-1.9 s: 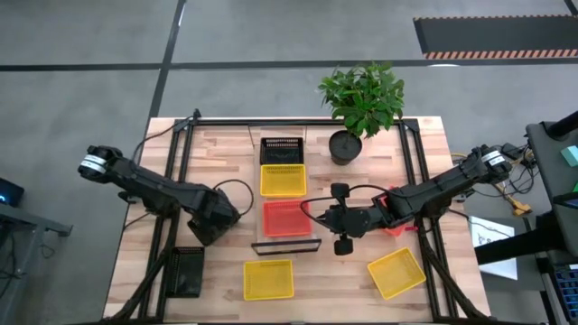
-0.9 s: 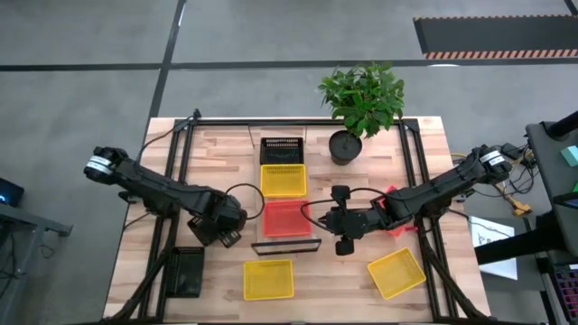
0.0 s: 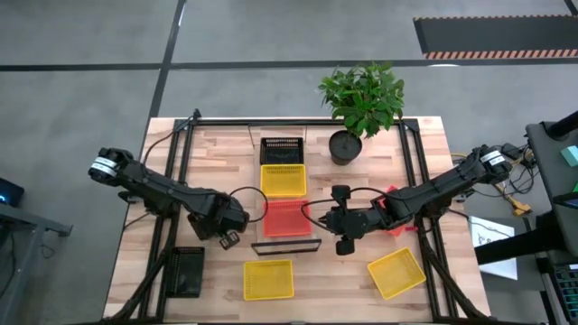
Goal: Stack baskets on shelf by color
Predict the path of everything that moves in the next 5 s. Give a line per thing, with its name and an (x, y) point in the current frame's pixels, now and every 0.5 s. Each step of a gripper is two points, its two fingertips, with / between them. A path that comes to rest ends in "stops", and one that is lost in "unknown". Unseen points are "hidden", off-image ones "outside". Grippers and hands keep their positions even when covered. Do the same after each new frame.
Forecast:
black plastic basket: (210, 216) (219, 190) (245, 166) (263, 156) (278, 150) (286, 147) (283, 148) stops
robot's left gripper: (222, 228)/(222, 228) (225, 204)/(225, 204) (246, 180)/(246, 180) (271, 162)/(271, 162) (281, 157)/(281, 157) (281, 157)/(281, 157) (277, 156)/(277, 156) (276, 155)/(277, 157) (278, 156)/(279, 158) (282, 184)/(282, 187) (278, 229)/(278, 232)

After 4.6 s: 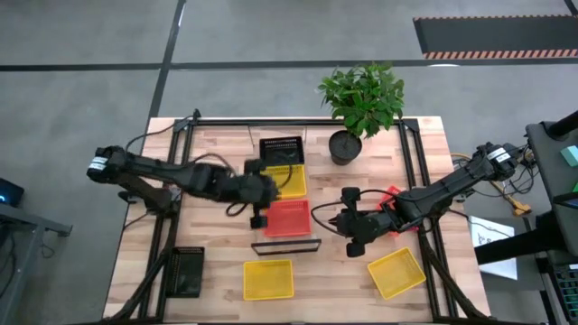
yellow plastic basket: (268, 280) (268, 280) (268, 280) (268, 280) (268, 280) (268, 280) (268, 282) (267, 285) (268, 295) (278, 282) (278, 210)
robot's left gripper: (281, 193)/(281, 196) (278, 235)/(277, 238) (274, 246)/(273, 249) (261, 236)/(260, 238) (251, 229)/(251, 232) (251, 229)/(251, 232) (251, 230)/(250, 233) (251, 230)/(250, 233) (249, 232)/(248, 235) (243, 237)/(242, 240) (239, 233)/(238, 236)
robot's right gripper: (329, 223)/(329, 223) (323, 225)/(323, 224) (322, 242)/(322, 238) (313, 277)/(312, 275) (299, 302)/(298, 299) (282, 309)/(279, 296) (277, 304)/(275, 291) (279, 302)/(278, 292) (283, 310)/(283, 310) (296, 299)/(296, 299) (292, 224)/(292, 224)

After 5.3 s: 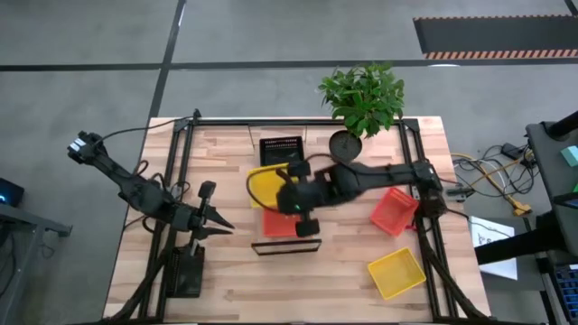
robot's right gripper: (288, 202)/(288, 202) (281, 196)/(281, 196) (289, 187)/(289, 187) (289, 187)/(289, 187) (290, 189)/(290, 189) (290, 189)/(290, 189) (289, 192)/(289, 186) (290, 213)/(289, 207) (310, 231)/(310, 228) (348, 208)/(351, 204) (366, 204)/(374, 200)

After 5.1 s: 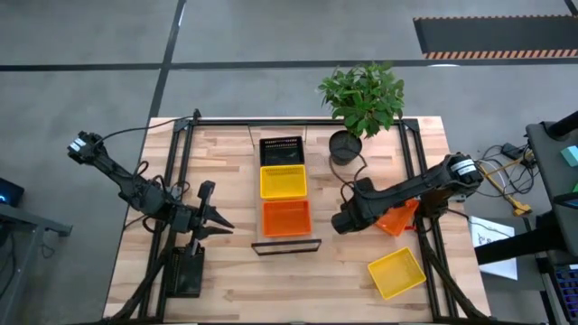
red-orange plastic basket: (395, 210) (395, 210) (394, 210) (382, 208) (361, 208) (327, 200) (301, 199) (284, 208) (284, 211) stops
robot's right gripper: (368, 203)/(377, 200) (376, 201)/(385, 200) (370, 208)/(378, 207) (368, 214)/(368, 213) (353, 226)/(353, 226) (329, 216)/(329, 216) (305, 215)/(305, 215) (292, 223)/(292, 223) (293, 226)/(293, 226) stops

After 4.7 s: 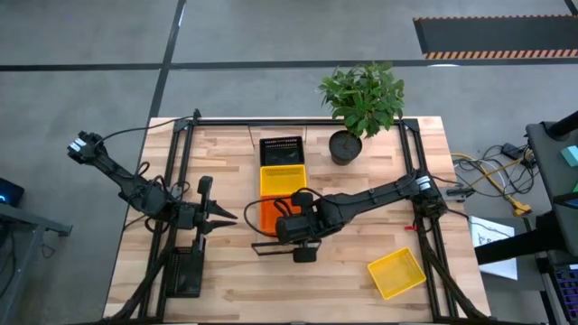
robot's left gripper: (237, 219)/(237, 222) (237, 219)/(237, 222) (237, 219)/(237, 222) (237, 219)/(237, 222) (237, 219)/(237, 222) (237, 219)/(237, 222) (237, 219)/(237, 222) (238, 219)/(238, 222) (253, 232)/(253, 234) (214, 264)/(214, 264) (205, 270)/(205, 270)
robot's right gripper: (293, 230)/(293, 230) (292, 229)/(292, 229) (292, 228)/(292, 225) (291, 229)/(291, 222) (288, 224)/(288, 224) (289, 225)/(289, 225) (304, 220)/(304, 220) (315, 235)/(315, 235) (310, 235)/(310, 235) (325, 225)/(325, 225) (323, 227)/(323, 227)

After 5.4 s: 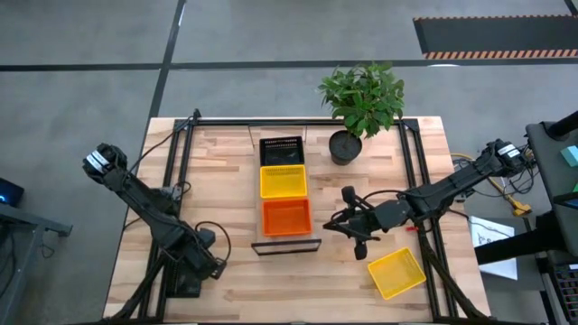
black plastic basket: (185, 272) (185, 272) (185, 267) (187, 241) (209, 207) (247, 168) (274, 140) (277, 142) (281, 145) stops
robot's left gripper: (202, 268)/(207, 270) (198, 266)/(205, 270) (203, 268)/(203, 268) (190, 245)/(190, 245) (216, 220)/(216, 220) (243, 179)/(243, 179) (274, 151)/(274, 151) (277, 155)/(277, 155) (278, 154)/(278, 158) (283, 153)/(285, 159) (288, 153)/(290, 159)

